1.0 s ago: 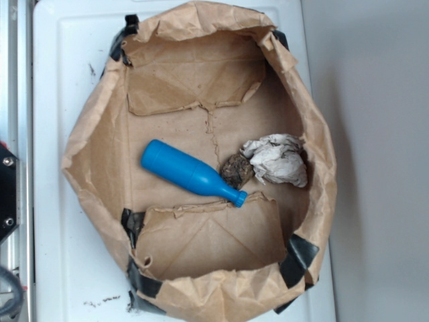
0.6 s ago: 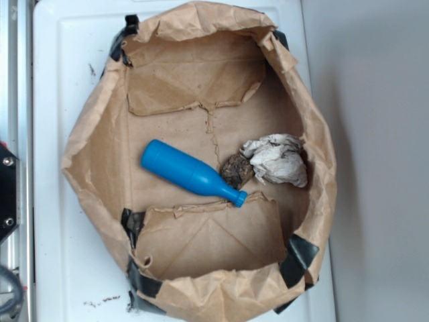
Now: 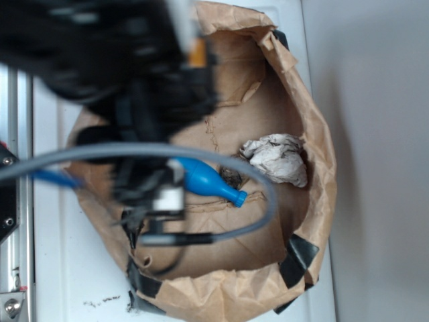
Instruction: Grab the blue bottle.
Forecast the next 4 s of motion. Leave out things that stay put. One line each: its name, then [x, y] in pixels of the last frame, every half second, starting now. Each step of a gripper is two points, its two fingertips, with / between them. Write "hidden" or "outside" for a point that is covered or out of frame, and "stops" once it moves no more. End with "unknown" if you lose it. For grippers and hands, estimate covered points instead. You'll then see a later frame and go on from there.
blue plastic bottle: [189, 172] [189, 171] [186, 164] [183, 160] [178, 158] [178, 158] [180, 156] [183, 151] [187, 146]
brown rock: [237, 170] [237, 170] [238, 169] [236, 163] [234, 155] [234, 155] [235, 154] [236, 151] [237, 147]
crumpled white paper: [277, 159] [277, 159] [277, 159] [276, 156] [274, 152] [274, 152] [274, 152] [275, 150] [275, 148]
robot's right gripper: [185, 121]/[177, 216] [206, 143]/[191, 211] [212, 156]/[200, 213] [215, 175]/[205, 213] [207, 138]/[205, 160] [198, 137]/[194, 173] [195, 128]/[187, 189] [195, 140]/[188, 194] [204, 147]/[195, 193]

